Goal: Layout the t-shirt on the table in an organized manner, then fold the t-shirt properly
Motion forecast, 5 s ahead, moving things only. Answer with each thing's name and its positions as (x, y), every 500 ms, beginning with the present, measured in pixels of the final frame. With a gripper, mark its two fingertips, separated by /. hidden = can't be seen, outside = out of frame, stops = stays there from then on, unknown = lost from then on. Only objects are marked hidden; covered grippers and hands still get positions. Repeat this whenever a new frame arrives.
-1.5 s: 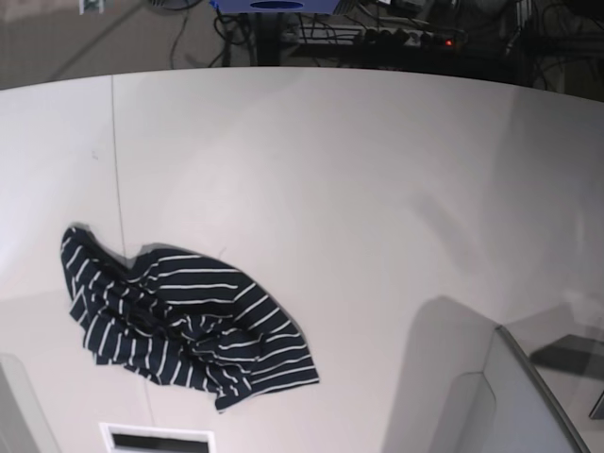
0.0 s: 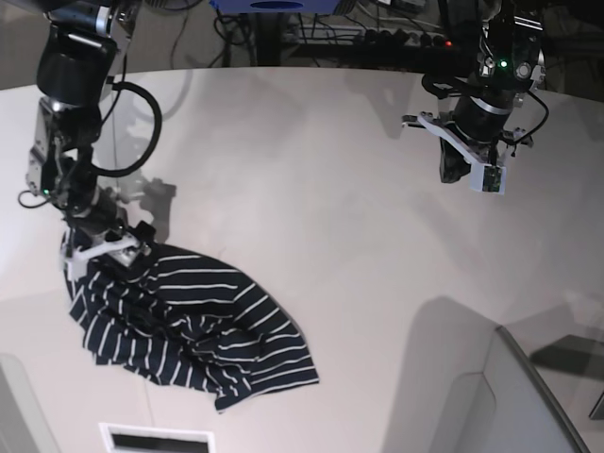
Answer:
navy white-striped t-shirt: (183, 320) (183, 320) (177, 288) (179, 274) (181, 260) (171, 221) (172, 201) (210, 214) (288, 235) (293, 226) (285, 230)
robot's left gripper: (444, 174)/(444, 174) (443, 175)/(443, 175) (442, 185)/(442, 185) (323, 264)/(323, 264) (228, 227)/(228, 227) (237, 290)/(237, 290) (245, 250)/(245, 250) (324, 232)/(324, 232) (429, 165)/(429, 165) (361, 208)/(360, 208) (306, 196)/(306, 196)
robot's right gripper: (151, 269)/(125, 249) (162, 285)/(142, 265) (160, 228)/(159, 227) (165, 205)/(163, 204) (164, 191)/(162, 190) (163, 126)/(161, 125) (156, 120)/(154, 119) (133, 158)/(131, 158) (213, 225)/(211, 225) (212, 187)/(210, 186) (212, 183)/(209, 183)

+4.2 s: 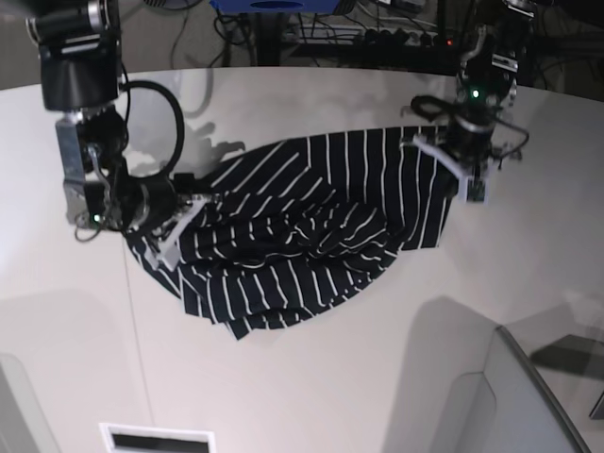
navy white-striped t-shirt: (293, 226) (293, 226) (280, 232) (267, 237) (258, 231) (265, 224) (277, 213) (279, 203) (279, 204) (276, 209) (272, 205)
robot's left gripper: (445, 189)/(445, 189) (307, 188)/(307, 188) (331, 235)/(331, 235) (355, 299)/(355, 299) (365, 311)/(365, 311) (386, 218)/(386, 218) (405, 168)/(405, 168) (416, 174)/(416, 174) (328, 254)/(328, 254) (314, 264)/(314, 264) (340, 208)/(340, 208)
robot's right gripper: (212, 201)/(210, 201) (212, 187)/(209, 186) (213, 180)/(211, 180) (201, 134)/(199, 134) (202, 131)/(200, 131) (203, 153)/(166, 152) (172, 216)/(138, 209) (159, 235)/(124, 230) (242, 160)/(237, 160) (236, 143)/(236, 143) (175, 185)/(175, 185)

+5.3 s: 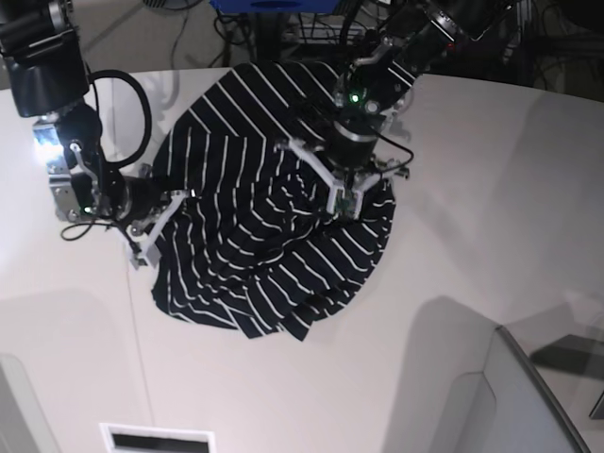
navy white-striped t-shirt: (269, 201) (269, 201) (269, 201) (271, 201) (277, 202) (289, 204) (281, 208) (286, 209) stops
robot's left gripper: (332, 211)/(332, 211) (337, 304)/(337, 304) (307, 283)/(274, 274) (313, 278)/(311, 278) (396, 312)/(394, 312) (476, 287)/(474, 287) (514, 277)/(509, 280) (540, 283)/(520, 299) (494, 206)/(494, 206) (468, 255)/(467, 255) (475, 277)/(475, 277)
robot's right gripper: (183, 202)/(182, 202) (184, 201)/(183, 201) (184, 199)/(184, 199) (184, 199)/(184, 199) (183, 199)/(182, 199) (167, 202)/(167, 202) (138, 211)/(138, 211) (143, 224)/(142, 223) (235, 179)/(234, 180) (226, 155)/(225, 156) (195, 143)/(195, 143)

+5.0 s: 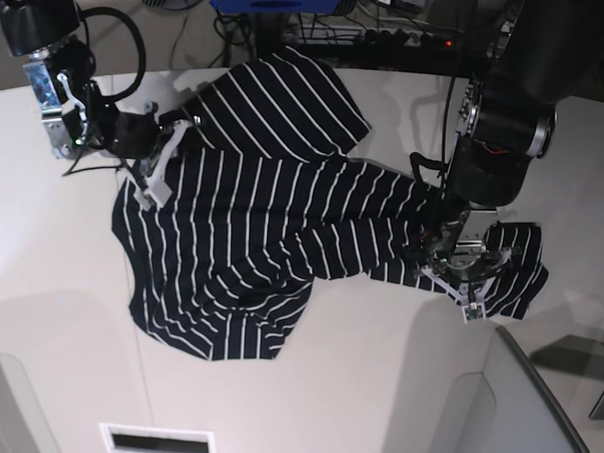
navy white-striped t-shirt: (286, 210) (268, 215) stops
robot's left gripper: (475, 277)/(475, 277) (461, 328)/(461, 329) (528, 257)/(528, 257) (519, 284)/(483, 296) (522, 255)/(489, 268) (517, 258)/(495, 265) (502, 282)/(501, 283) (528, 274)/(493, 285) (519, 267)/(481, 277) (495, 265)/(493, 265) (495, 268)/(489, 270)
robot's right gripper: (195, 143)/(195, 143) (168, 162)/(167, 162) (236, 170)/(235, 171) (241, 158)/(241, 158) (242, 154)/(241, 154) (242, 154)/(242, 154) (239, 153)/(239, 153) (235, 150)/(235, 150) (238, 154)/(237, 154) (239, 152)/(239, 153) (244, 161)/(243, 161)

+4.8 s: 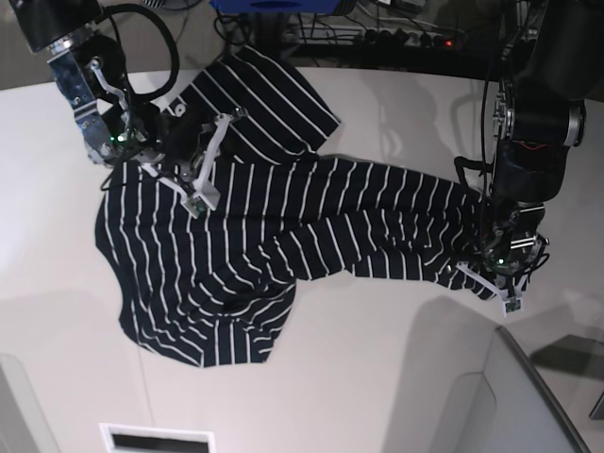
navy white-striped t-shirt: (269, 213) (270, 213) (271, 213) (271, 213) (271, 213) (234, 212) (208, 209) stops
robot's left gripper: (494, 264)/(493, 264) (552, 283)/(510, 303) outside/(570, 163) (597, 116)/(557, 134) (598, 131)/(558, 150) (598, 131)/(557, 151) (594, 123)/(554, 142) stops
robot's right gripper: (239, 152)/(239, 153) (270, 188)/(266, 192) (406, 193)/(394, 208) (418, 208)/(393, 237) (235, 229)/(235, 229) (160, 223)/(160, 223) (186, 219)/(184, 219) (363, 198)/(340, 214) (376, 198)/(340, 225) (343, 211)/(318, 227) (332, 262)/(331, 262)

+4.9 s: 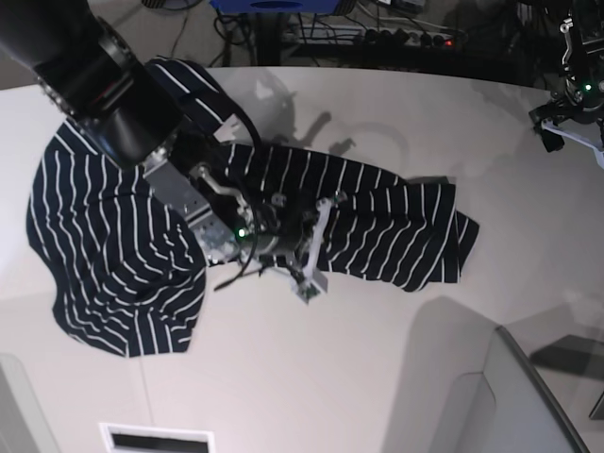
navy white-striped t-shirt: (204, 209) (209, 222) (214, 235) (219, 248) (219, 248) (219, 248) (219, 247) (219, 245) (219, 245) (222, 245) (231, 245)
robot's left gripper: (594, 121)/(555, 140) (595, 120)/(556, 139) (594, 120)/(555, 139) (594, 120)/(555, 139) (560, 163)/(519, 183) (554, 150)/(514, 172) (577, 127)/(539, 149) (507, 166)/(467, 189) (474, 201)/(437, 224) (465, 230)/(431, 256) (475, 237)/(474, 237)
robot's right gripper: (330, 238)/(329, 238) (317, 364)/(315, 365) (267, 441)/(265, 441) (279, 435)/(227, 451) (296, 294)/(248, 308) (336, 213)/(329, 216) (334, 184)/(328, 187) (351, 179)/(344, 183) (335, 181)/(328, 185) (333, 181)/(326, 185) (329, 179)/(322, 183)

